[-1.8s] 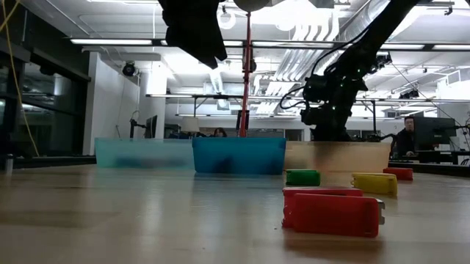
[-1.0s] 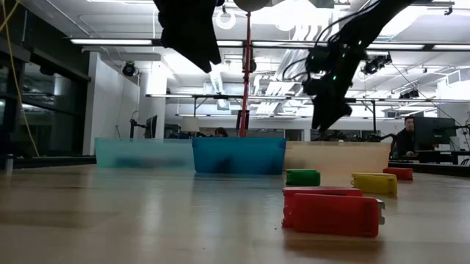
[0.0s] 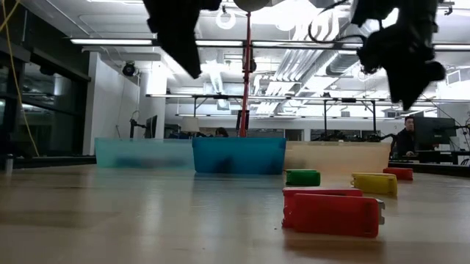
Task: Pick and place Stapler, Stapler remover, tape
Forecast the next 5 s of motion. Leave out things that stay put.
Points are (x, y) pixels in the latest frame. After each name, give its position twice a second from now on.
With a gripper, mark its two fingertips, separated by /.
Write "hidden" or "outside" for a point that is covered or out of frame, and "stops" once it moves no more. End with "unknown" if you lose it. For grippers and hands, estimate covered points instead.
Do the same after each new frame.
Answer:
robot's left gripper: (200, 76)/(203, 72) (179, 94)/(177, 94) (174, 100)/(170, 99) stops
robot's right gripper: (393, 102)/(403, 108) (403, 143)/(411, 145) (397, 140)/(402, 141) (392, 132)/(399, 137) (380, 129)/(388, 134) (348, 106)/(353, 110) (323, 115)/(327, 119) (349, 119)/(353, 120) (366, 140)/(372, 141) (384, 159)/(390, 155) (382, 162)/(387, 160)

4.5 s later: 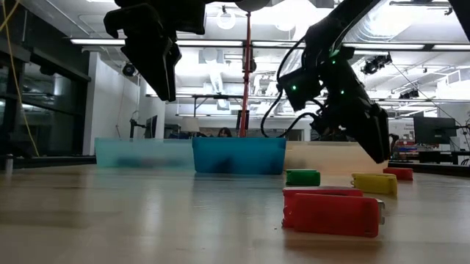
blue plastic bin: (239, 155) (239, 155) (240, 155) (240, 155) (242, 155) (248, 155) (252, 155) stops
robot's right gripper: (384, 159)/(390, 155) (382, 162)/(387, 160) (382, 162)/(387, 160) (388, 170)/(392, 166) (388, 169)/(392, 167) (397, 165)/(401, 162) (378, 155)/(385, 154) (383, 157)/(389, 154) (395, 177)/(400, 173) (389, 178)/(393, 175) (394, 175)/(395, 175)

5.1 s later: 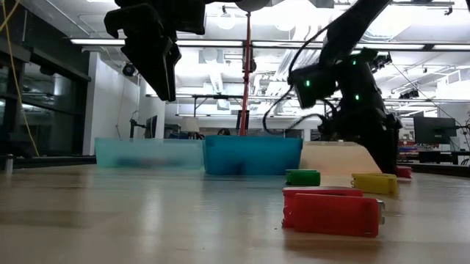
red mini stapler: (397, 172) (361, 146) (339, 131) hidden hidden hidden hidden hidden hidden hidden hidden
robot's left gripper: (174, 100)/(168, 99) (175, 99)/(170, 99) (175, 99)/(170, 98) (173, 100)/(172, 98) (173, 100)/(174, 98) (173, 100)/(174, 98) (173, 100)/(174, 98) (173, 100)/(174, 98) (171, 100)/(172, 99) (177, 99)/(177, 97) (176, 99)/(173, 98)
robot's right gripper: (392, 172)/(393, 171) (342, 127)/(344, 126) (337, 134)/(339, 132) (339, 150)/(340, 148) (329, 154)/(331, 152) (332, 156)/(334, 154) (328, 160)/(332, 157) (328, 161)/(332, 157) (321, 146)/(326, 144) (325, 108)/(330, 109) (330, 71)/(335, 76)

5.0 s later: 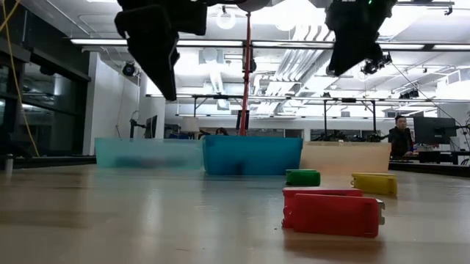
yellow mini stapler: (375, 183) (375, 183) (375, 183) (375, 183) (375, 183) (375, 183) (375, 183) (375, 183) (375, 183) (375, 183) (364, 155)
robot's left gripper: (176, 99)/(173, 98) (157, 93)/(154, 90) (121, 90)/(117, 80) (105, 105)/(99, 94) (92, 127)/(86, 117) (86, 140)/(81, 129) (95, 120)/(89, 106) (101, 100)/(90, 85) (99, 99)/(88, 84) (102, 95)/(90, 79) (101, 96)/(90, 80)
robot's right gripper: (330, 71)/(335, 76) (333, 48)/(336, 56) (336, 61)/(336, 70) (364, 95)/(361, 106) (396, 137)/(383, 147) (395, 177)/(381, 178) (384, 182)/(374, 180) (389, 192)/(378, 187) (393, 195)/(385, 190) (392, 193)/(389, 191) (370, 155)/(369, 153)

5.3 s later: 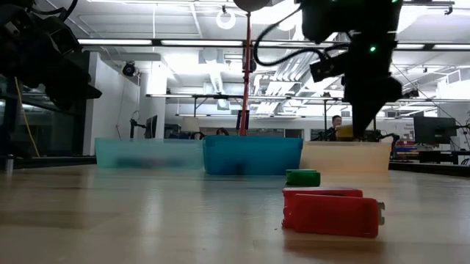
yellow mini stapler: (351, 131) (339, 127) (329, 136) hidden hidden hidden hidden hidden hidden hidden hidden
robot's right gripper: (359, 133)/(358, 131) (345, 126)/(344, 123) (333, 138)/(334, 136) (328, 142)/(330, 142) (329, 148)/(331, 149) (332, 156)/(334, 157) (332, 152)/(338, 154) (315, 110)/(320, 115) (307, 79)/(305, 88) (283, 63)/(277, 72) (293, 135)/(284, 139)

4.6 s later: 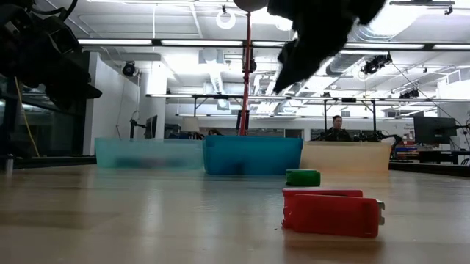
green mini stapler: (303, 177) (303, 177) (303, 177) (303, 177) (303, 177) (306, 169) (332, 134) (325, 119) (332, 127) hidden hidden
robot's right gripper: (282, 79)/(276, 87) (296, 145)/(287, 147) (314, 164)/(303, 161) (320, 189)/(302, 183) (318, 189)/(307, 186) (315, 179)/(314, 179) (340, 135)/(339, 136) (330, 121)/(329, 121) (330, 123)/(333, 123) (344, 143)/(347, 143) (355, 156)/(359, 156)

